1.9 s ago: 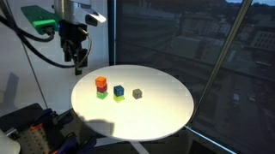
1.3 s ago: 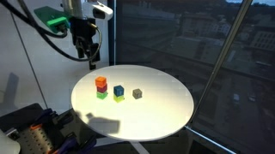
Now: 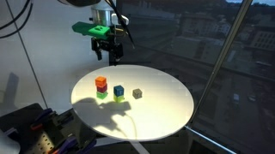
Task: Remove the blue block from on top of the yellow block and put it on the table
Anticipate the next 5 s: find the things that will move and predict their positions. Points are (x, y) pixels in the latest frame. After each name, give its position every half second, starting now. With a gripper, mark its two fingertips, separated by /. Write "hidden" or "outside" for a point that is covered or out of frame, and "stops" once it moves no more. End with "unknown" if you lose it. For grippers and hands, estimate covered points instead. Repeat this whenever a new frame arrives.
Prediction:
gripper: (115, 66)/(100, 61) (120, 70)/(107, 66) (122, 72)/(108, 68) (122, 72)/(108, 68) (122, 71)/(110, 67) (122, 74)/(113, 68) (124, 76)/(116, 70) (125, 79)/(118, 73) (126, 82)/(119, 77) (125, 83)/(118, 78) (124, 86)/(117, 81)

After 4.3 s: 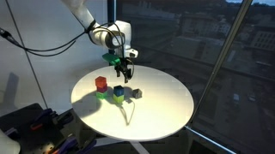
blue block: (119, 91) (119, 91) (119, 91) (119, 91) (119, 91) (119, 91) (119, 92) (121, 90) (122, 87) (122, 82) (121, 77)
gripper: (126, 83)/(119, 77) (124, 84)/(117, 79) (124, 88)/(117, 82) (124, 91)/(117, 85) (123, 92)/(116, 86) (123, 93)/(116, 87) (122, 93)/(117, 90) (123, 92)/(119, 88) (126, 87)/(121, 84) (123, 84)/(119, 81) (123, 77)/(119, 74)

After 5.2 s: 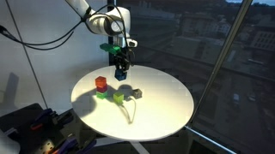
blue block: (121, 75) (119, 76) (119, 81) (119, 86) (119, 92) (118, 96) (117, 99) (117, 100) (118, 101) (119, 103) (118, 106)
gripper: (123, 76)/(118, 73) (121, 76)/(116, 74) (121, 81)/(116, 79) (122, 87)/(116, 85) (122, 92)/(116, 89) (120, 97)/(114, 95) (120, 100)/(114, 97) (120, 100)/(114, 97) (122, 102)/(116, 99) (123, 103)/(116, 99) (126, 103)/(116, 97)

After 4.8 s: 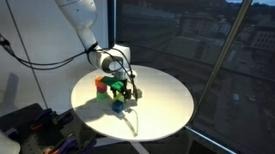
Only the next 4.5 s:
gripper: (125, 103)/(115, 97) (127, 102)/(117, 96) (129, 96)/(118, 91) (124, 91)/(113, 86) (120, 85)/(109, 80) (118, 79)/(108, 74) (115, 73)/(106, 69) (113, 69)/(104, 64) (108, 64)/(99, 60) (106, 62)/(96, 58)

